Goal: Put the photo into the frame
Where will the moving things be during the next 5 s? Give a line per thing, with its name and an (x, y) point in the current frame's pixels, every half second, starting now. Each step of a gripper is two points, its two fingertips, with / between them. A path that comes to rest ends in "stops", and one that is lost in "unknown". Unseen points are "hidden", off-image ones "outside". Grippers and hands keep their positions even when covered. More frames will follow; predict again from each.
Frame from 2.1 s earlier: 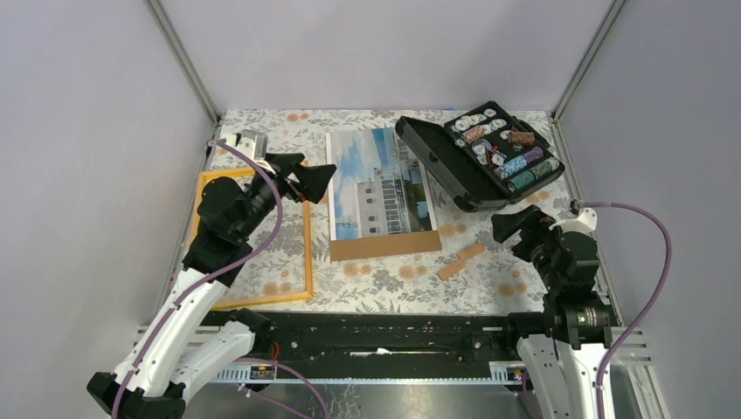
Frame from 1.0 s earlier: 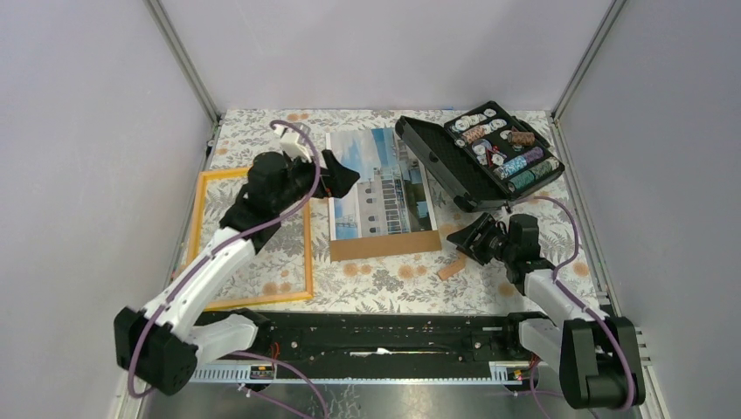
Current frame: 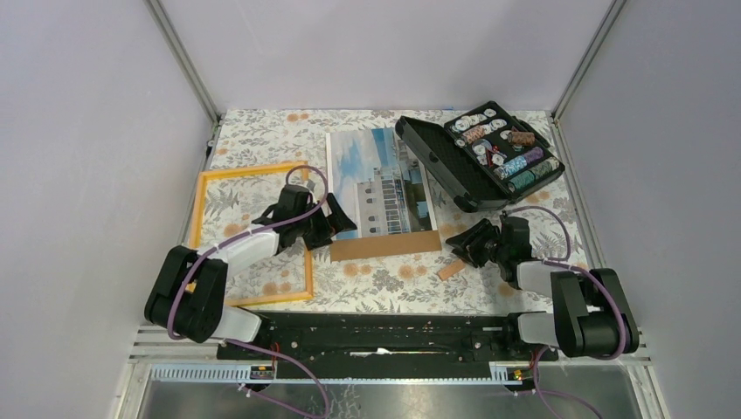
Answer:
robot's left gripper: (332, 240)/(355, 226) (334, 243)/(353, 226) (335, 243)/(353, 225) (335, 243)/(353, 224) (335, 242)/(353, 224) (336, 242)/(354, 223) (340, 242)/(356, 222) (340, 241)/(356, 222) (338, 234)/(356, 220) (319, 206)/(339, 197) (334, 248)/(347, 230)
robot's right gripper: (446, 240)/(452, 249) (442, 240)/(447, 249) (443, 232)/(446, 239) (449, 228)/(455, 239) (443, 227)/(448, 238) (443, 225)/(446, 234) (438, 231)/(441, 239) (432, 229)/(434, 232) (438, 230)/(438, 230) (439, 227)/(439, 227) (436, 224)/(436, 224)

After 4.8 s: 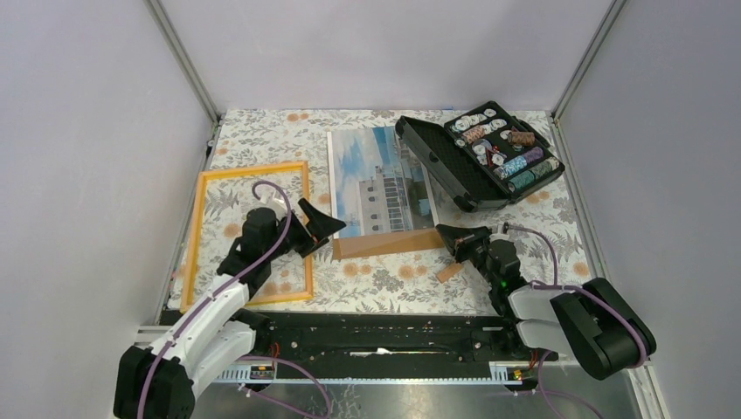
clear glazing sheet: (382, 183) (381, 181) (380, 180) (373, 178) (349, 182) (297, 205) (261, 226) (254, 232) stops
robot's left gripper: (329, 238)/(344, 223) (343, 248)/(353, 229) (348, 240)/(350, 231) (347, 226)/(347, 226) (323, 219)/(323, 219) (292, 211)/(292, 211) (259, 219)/(259, 219) (227, 235)/(259, 218) (246, 208)/(277, 192) (298, 144)/(327, 140) (318, 144)/(350, 141)
robot's right gripper: (437, 225)/(437, 225) (434, 220)/(434, 220) (433, 220)/(433, 220) (435, 213)/(432, 220) (432, 236)/(444, 246) (418, 240)/(441, 243) (371, 245)/(396, 253) (358, 242)/(382, 251) (347, 223)/(372, 228) (342, 202)/(365, 206) (338, 207)/(358, 209)

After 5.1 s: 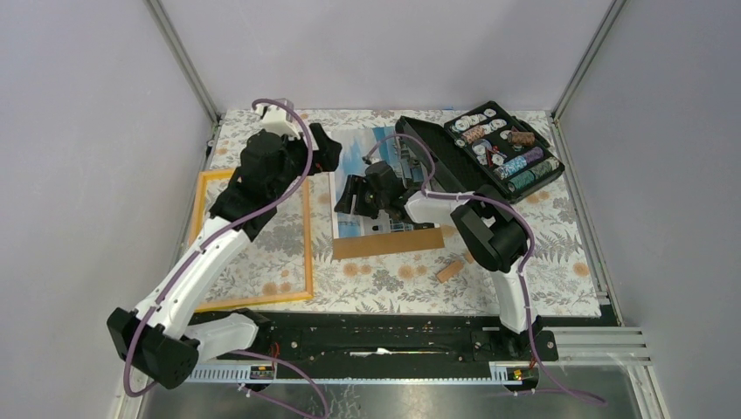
yellow wooden picture frame: (250, 235) (250, 235) (250, 235) (250, 235) (250, 235) (250, 235) (250, 235) (250, 235) (250, 235) (254, 233) (265, 230)
clear glazing sheet: (250, 235) (250, 235) (250, 235) (250, 235) (250, 235) (250, 235) (250, 235) (250, 235) (250, 235) (254, 233) (265, 230)
robot's left gripper: (306, 147)/(340, 144) (276, 148)/(312, 142) (255, 144)/(291, 136) (249, 146)/(283, 136) (250, 143)/(284, 135) (281, 143)/(314, 140) (286, 143)/(318, 142) (288, 144)/(318, 142) stops
robot's right gripper: (336, 210)/(352, 212) (328, 218)/(340, 221) (319, 217)/(331, 220) (317, 216)/(318, 217) (307, 220)/(307, 220) (291, 242)/(291, 242) (289, 238)/(289, 238) (290, 241)/(290, 241) (287, 241)/(296, 247) (282, 230)/(302, 238) (298, 226)/(319, 234)

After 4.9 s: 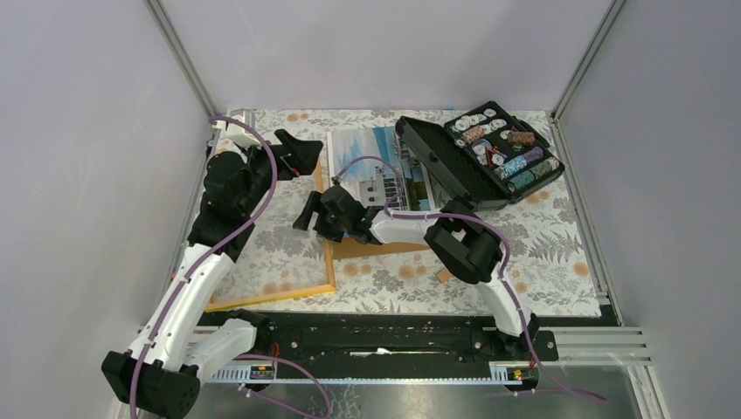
robot's left gripper: (292, 145)/(321, 141) (296, 146)/(324, 143) (302, 149)/(329, 145) (298, 149)/(328, 145) (237, 177)/(266, 158) (199, 204)/(225, 184) (196, 200)/(220, 181) (204, 209)/(224, 188) (210, 207)/(227, 185) stops
robot's right gripper: (296, 226)/(318, 234) (300, 231)/(313, 234) (308, 232)/(310, 232) (309, 231)/(309, 231) (313, 233)/(313, 233) (311, 233)/(311, 233) (309, 233)/(309, 233) (308, 232)/(308, 232) (309, 228)/(309, 228) stops

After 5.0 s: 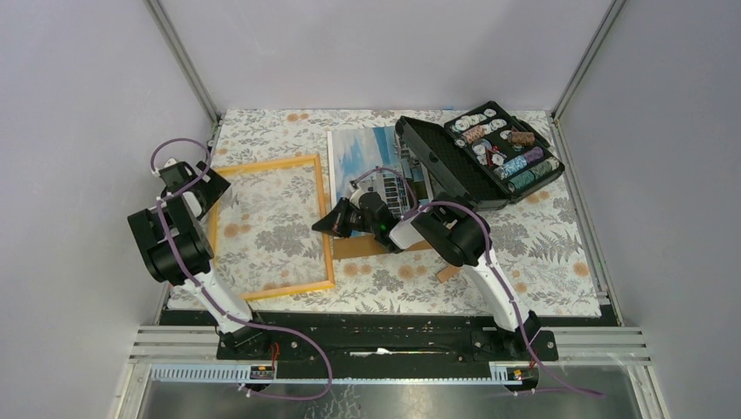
robot's left gripper: (211, 205)/(229, 183) (212, 202)/(231, 180) (238, 203)/(257, 182) (229, 186)/(249, 166) (212, 202)/(231, 180) (213, 200)/(230, 177) (216, 198)/(232, 175) (206, 209)/(222, 186) (211, 206)/(228, 182) (230, 168)/(252, 147) (280, 151)/(303, 139)
robot's right gripper: (313, 227)/(313, 227) (312, 226)/(312, 226) (311, 225)/(311, 225) (312, 225)/(312, 225) (312, 225)/(312, 225) (311, 225)/(312, 225) (310, 224)/(314, 226) (310, 223)/(318, 227) (312, 224)/(332, 225) (323, 232)/(342, 230) (319, 212)/(331, 211)

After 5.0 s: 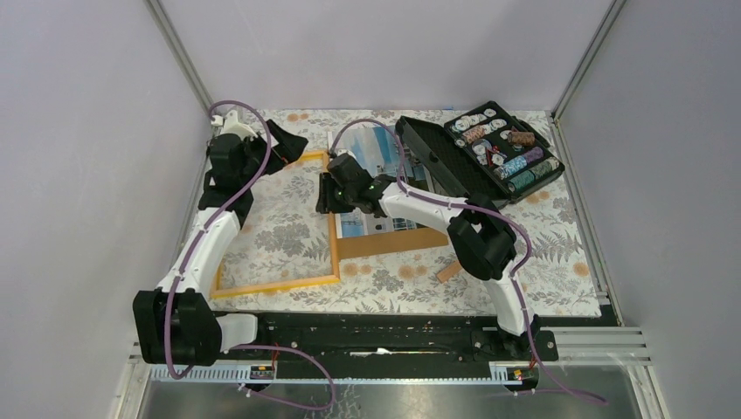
robot's left gripper: (282, 151)/(305, 139) (287, 149)/(308, 137) (298, 151)/(320, 141) (302, 150)/(324, 142) (302, 150)/(324, 142) (304, 154)/(326, 145) (333, 186)/(355, 175) (331, 211)/(354, 195) (331, 224)/(354, 210) (337, 227)/(359, 215) (339, 228)/(363, 217)
robot's right gripper: (317, 210)/(329, 209) (315, 220)/(325, 220) (323, 247)/(339, 246) (328, 266)/(340, 265) (319, 264)/(328, 263) (335, 253)/(362, 248) (400, 228)/(422, 229) (397, 223)/(408, 224) (393, 218)/(404, 220) stops

